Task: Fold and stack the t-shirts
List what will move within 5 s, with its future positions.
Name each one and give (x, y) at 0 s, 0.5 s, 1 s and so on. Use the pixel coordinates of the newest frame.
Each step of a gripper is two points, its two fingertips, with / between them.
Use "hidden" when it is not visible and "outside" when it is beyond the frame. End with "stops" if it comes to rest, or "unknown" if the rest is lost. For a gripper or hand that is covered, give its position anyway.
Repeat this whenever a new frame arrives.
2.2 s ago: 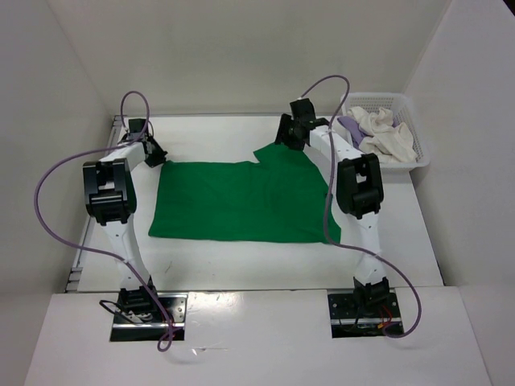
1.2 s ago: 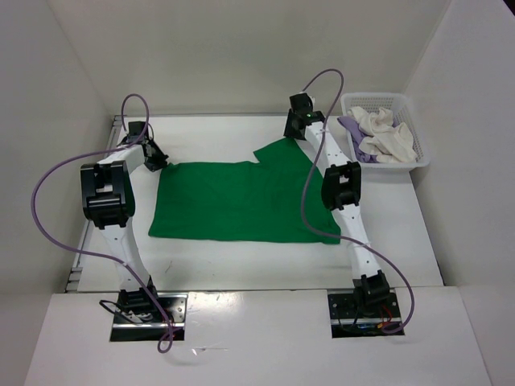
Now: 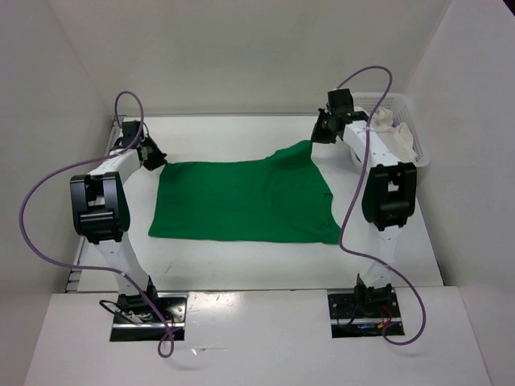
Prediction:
green t-shirt: (248, 199) (245, 206) (246, 213) (246, 213) stops
robot's left gripper: (166, 161)/(166, 161) (154, 173)/(154, 173) (153, 182)/(153, 182) (153, 189)/(154, 188) (165, 181)/(166, 180) (174, 195)/(175, 195) (170, 206)/(171, 205) (172, 206)/(173, 205) (176, 197)/(177, 196) (183, 201)/(184, 199) (175, 211)/(177, 208)
robot's right gripper: (311, 140)/(311, 140) (319, 171)/(319, 171) (327, 197)/(327, 197) (321, 208)/(322, 209) (294, 189)/(297, 190) (279, 189)/(285, 190) (274, 193)/(281, 194) (279, 202)/(280, 202) (269, 224)/(278, 225) (286, 222)/(286, 222) (308, 231)/(308, 231)

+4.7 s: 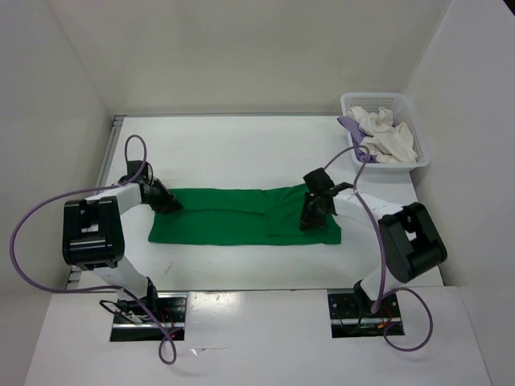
green t-shirt: (245, 216) (245, 217) (245, 217) (245, 217) (244, 216) (244, 216) (242, 212) (235, 205) (226, 195) (219, 188) (219, 188)
robot's left gripper: (180, 207)/(181, 206) (170, 208)/(172, 206) (192, 190)/(194, 188) (187, 197)/(189, 195) (177, 196)/(178, 194) (169, 187)/(171, 184) (218, 182)/(219, 181) (223, 189)/(225, 188) (219, 197)/(222, 195) (218, 173)/(224, 171) (217, 181)/(217, 181)
robot's right gripper: (301, 227)/(301, 227) (306, 223)/(307, 224) (304, 187)/(310, 189) (314, 186)/(319, 187) (322, 187)/(323, 187) (318, 177)/(326, 181) (296, 204)/(296, 204) (279, 179)/(279, 179) (263, 129)/(264, 130) (276, 167)/(276, 167) (288, 172)/(288, 172)

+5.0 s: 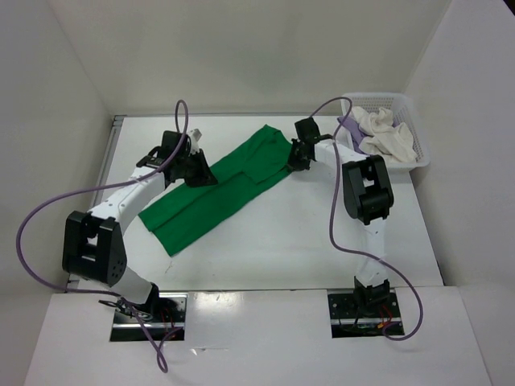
green t-shirt: (219, 188) (219, 185) (219, 184) (219, 184) (231, 190) (253, 202) (255, 203) (255, 202) (252, 198) stops
robot's left gripper: (217, 182)/(217, 182) (216, 182)/(217, 182) (212, 169)/(212, 169) (209, 171)/(209, 171) (210, 173)/(211, 173) (220, 170)/(228, 167) (231, 151)/(237, 149) (238, 141)/(238, 141) (213, 145)/(227, 135) (220, 221)/(220, 220) (212, 259)/(218, 256)
robot's right gripper: (288, 170)/(288, 170) (276, 146)/(276, 146) (254, 182)/(254, 182) (227, 209)/(234, 211) (233, 210)/(233, 210) (284, 217)/(288, 218) (282, 211)/(287, 212) (282, 207)/(287, 208) (283, 211)/(288, 212) (277, 233)/(277, 233) (276, 241)/(286, 247)

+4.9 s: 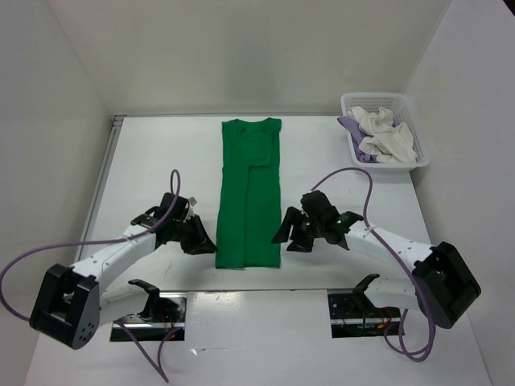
green t-shirt: (249, 195) (249, 195) (249, 195) (249, 195) (253, 198) (255, 185) (257, 178) (257, 177) (257, 178) (256, 182) (254, 186)
robot's left gripper: (215, 250)/(216, 249) (211, 267)/(220, 260) (212, 267)/(220, 261) (216, 263)/(217, 263) (216, 268)/(216, 268) (222, 198)/(222, 198) (227, 185)/(227, 185) (223, 171)/(227, 168) (241, 212)/(244, 210) (235, 234)/(238, 232) (222, 236)/(231, 231)
robot's right gripper: (273, 241)/(286, 248) (281, 254)/(286, 257) (276, 263)/(282, 267) (276, 263)/(276, 263) (275, 268)/(275, 268) (283, 202)/(283, 202) (286, 192)/(286, 192) (285, 180)/(290, 182) (279, 197)/(279, 197) (275, 222)/(275, 222) (263, 202)/(263, 202)

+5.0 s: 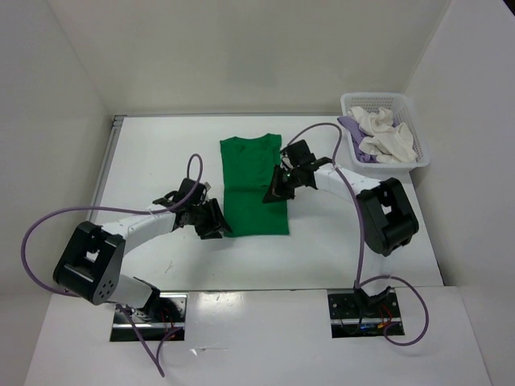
green t-shirt: (254, 187) (254, 187) (254, 187) (254, 187) (254, 187) (253, 188) (251, 200) (252, 190) (252, 177) stops
robot's left gripper: (222, 236)/(231, 231) (224, 239)/(234, 234) (226, 238)/(231, 235) (226, 236)/(230, 234) (227, 234)/(228, 233) (224, 236)/(224, 236) (217, 242)/(217, 242) (221, 180)/(221, 180) (226, 158)/(226, 158) (219, 150)/(224, 146) (240, 195)/(246, 192)
robot's right gripper: (263, 202)/(263, 202) (254, 194)/(254, 194) (263, 192)/(269, 194) (287, 236)/(295, 240) (285, 233)/(288, 234) (286, 234)/(286, 234) (286, 238)/(286, 238) (283, 174)/(283, 174) (283, 157)/(283, 157) (282, 148)/(290, 152) (259, 168)/(259, 168)

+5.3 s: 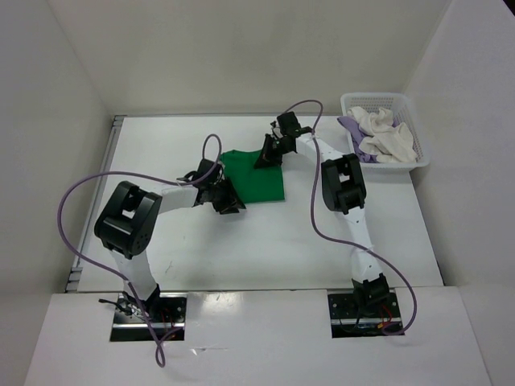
green t-shirt: (253, 176) (253, 176) (245, 172) (242, 172) (243, 172) (229, 159) (183, 133) (159, 138) (146, 142) stops
robot's left gripper: (239, 210)/(244, 207) (246, 162)/(251, 159) (228, 165)/(234, 159) (204, 158)/(214, 149) (208, 178)/(216, 172) (225, 156)/(225, 156) (138, 139)/(142, 131) (138, 174)/(146, 154) (201, 174)/(203, 172) (234, 208)/(239, 206) (235, 210)/(240, 208)
robot's right gripper: (254, 168)/(254, 168) (260, 167)/(260, 167) (275, 197)/(275, 197) (276, 189)/(278, 190) (281, 181)/(288, 183) (285, 187)/(291, 189) (283, 185)/(290, 188) (284, 188)/(286, 189) (307, 140)/(307, 140) (392, 121)/(403, 132) (376, 130)/(386, 139)

